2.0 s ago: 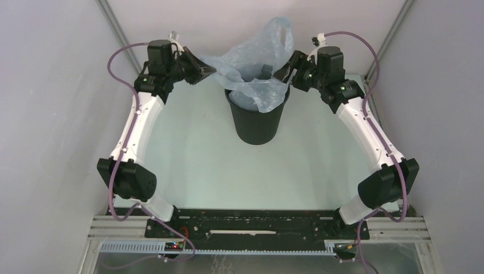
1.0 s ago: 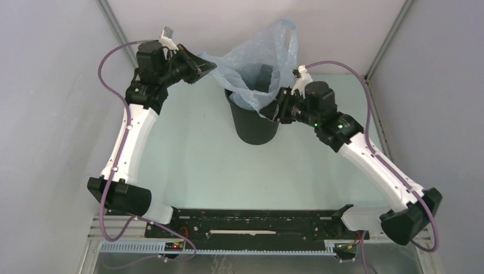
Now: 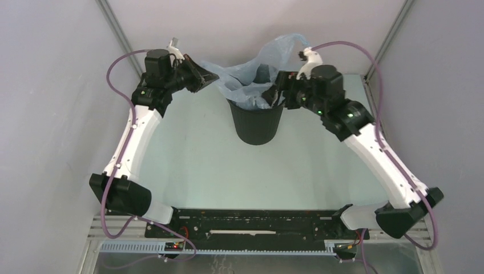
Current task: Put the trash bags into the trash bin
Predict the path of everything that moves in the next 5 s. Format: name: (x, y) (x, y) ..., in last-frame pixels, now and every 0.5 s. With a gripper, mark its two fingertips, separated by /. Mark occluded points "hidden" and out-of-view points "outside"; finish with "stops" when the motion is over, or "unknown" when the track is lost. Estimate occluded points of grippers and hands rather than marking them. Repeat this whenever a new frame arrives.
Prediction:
translucent blue trash bag: (256, 76) (258, 77) (255, 82) (253, 85) (258, 83) (259, 83) (258, 83) (256, 86) (256, 92) stops
robot's left gripper: (218, 76)/(218, 76) (220, 83)/(220, 83) (222, 85)/(222, 85) (218, 88)/(218, 88) (211, 91)/(218, 83) (213, 99)/(222, 85) (219, 94)/(220, 93) (216, 101)/(216, 101) (215, 110)/(215, 110) (218, 108)/(219, 107) (197, 110)/(213, 102)
robot's right gripper: (264, 94)/(284, 93) (291, 61)/(313, 58) (269, 67)/(285, 60) (283, 73)/(287, 74) (287, 79)/(304, 84) (292, 85)/(302, 97) (290, 91)/(292, 93) (299, 103)/(299, 103) (299, 110)/(299, 110) (295, 113)/(295, 113) (301, 115)/(311, 119)

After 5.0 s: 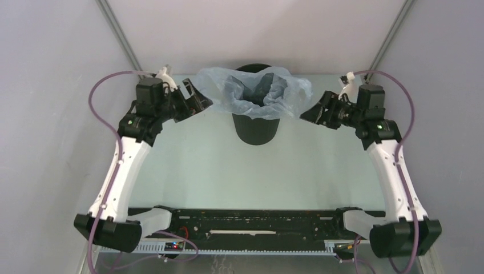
robot's left gripper: (195, 110)/(211, 102) (192, 98)/(209, 89) (195, 85)/(209, 77) (199, 81)/(209, 73) (205, 76)/(207, 75) (208, 73)/(208, 73) (214, 81)/(214, 80) (218, 86)/(218, 86) (228, 111)/(228, 110) (217, 116)/(224, 104) (221, 120)/(227, 108)
robot's right gripper: (302, 116)/(313, 119) (294, 98)/(311, 90) (294, 79)/(312, 71) (287, 83)/(304, 74) (301, 71)/(301, 71) (294, 69)/(294, 69) (292, 75)/(292, 75) (288, 83)/(288, 83) (285, 99)/(286, 101) (303, 91)/(310, 102) (289, 106)/(295, 121)

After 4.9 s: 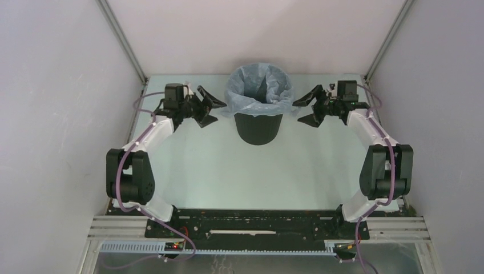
translucent blue trash bag: (259, 91) (259, 92) (259, 93) (259, 93) (265, 98) (274, 115) (279, 127) stops
black trash bin: (259, 106) (259, 106) (259, 106) (259, 106) (264, 111) (274, 126) (279, 136) stops
robot's left gripper: (218, 118)/(226, 105) (227, 119)/(228, 119) (209, 121)/(220, 109) (209, 98)/(214, 84) (251, 91)/(254, 79) (264, 121)/(267, 109) (222, 120)/(230, 106) (212, 137)/(222, 126) (234, 152)/(245, 141) (234, 157)/(245, 146) (239, 162)/(248, 155)
robot's right gripper: (291, 105)/(298, 119) (289, 112)/(289, 112) (300, 111)/(307, 122) (303, 126)/(313, 136) (307, 120)/(318, 128) (293, 103)/(304, 106) (283, 128)/(293, 126) (284, 127)/(298, 122) (273, 109)/(281, 108) (266, 114)/(279, 113) (269, 128)/(281, 127)

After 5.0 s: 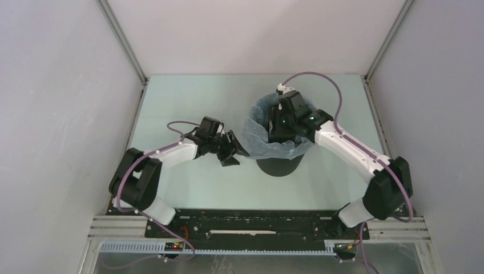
robot's left gripper: (240, 163)/(248, 155) (242, 162)/(250, 155) (242, 160)/(251, 152) (244, 155)/(255, 146) (243, 156)/(255, 147) (243, 156)/(255, 147) (240, 159)/(254, 149) (238, 158)/(251, 150) (241, 157)/(251, 151) (243, 159)/(252, 154) (244, 160)/(252, 154)
robot's right gripper: (268, 130)/(281, 128) (267, 133)/(280, 132) (267, 131)/(280, 129) (265, 146)/(277, 145) (279, 121)/(292, 120) (285, 142)/(294, 141) (280, 123)/(296, 122) (296, 82)/(314, 85) (335, 98)/(346, 110) (323, 127)/(332, 136) (319, 128)/(328, 136)

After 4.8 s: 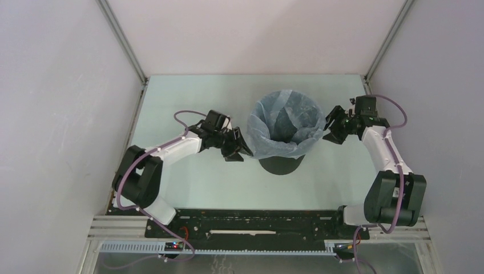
robot's left gripper: (244, 160)/(252, 155) (244, 160)/(253, 154) (244, 160)/(253, 154) (246, 156)/(254, 151) (246, 156)/(254, 150) (246, 155)/(254, 149) (246, 155)/(255, 150) (249, 151)/(257, 145) stops
robot's right gripper: (315, 129)/(324, 137) (327, 124)/(336, 134) (315, 126)/(321, 132) (314, 131)/(320, 137) (324, 87)/(338, 95) (279, 128)/(284, 127) (276, 137)/(281, 135) (275, 131)/(286, 128) (275, 135)/(285, 133) (270, 139)/(281, 138) (270, 137)/(282, 135)

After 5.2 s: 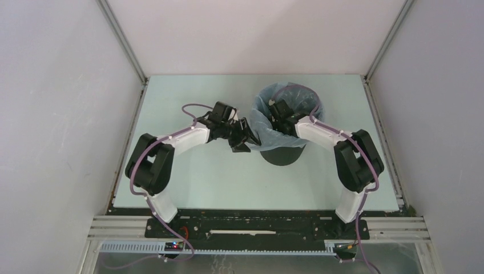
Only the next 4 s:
translucent blue trash bag: (286, 117) (285, 118) (285, 118) (286, 117) (285, 114) (278, 101) (260, 80) (257, 77) (257, 76)
black trash bin: (285, 126) (285, 126) (285, 126) (285, 126) (284, 124) (277, 112) (260, 90) (259, 86) (259, 86)
robot's left gripper: (251, 150)/(260, 144) (251, 151)/(260, 144) (248, 152)/(260, 144) (237, 145)/(252, 137) (223, 141)/(238, 134) (214, 141)/(229, 134) (211, 141)/(226, 134) (193, 104)/(212, 100) (129, 79)/(153, 77)
robot's right gripper: (269, 144)/(281, 142) (268, 125)/(283, 123) (277, 109)/(297, 107) (281, 144)/(299, 138) (283, 166)/(301, 162) (273, 140)/(290, 138) (259, 112)/(276, 111) (272, 122)/(292, 121) (353, 106)/(377, 107)

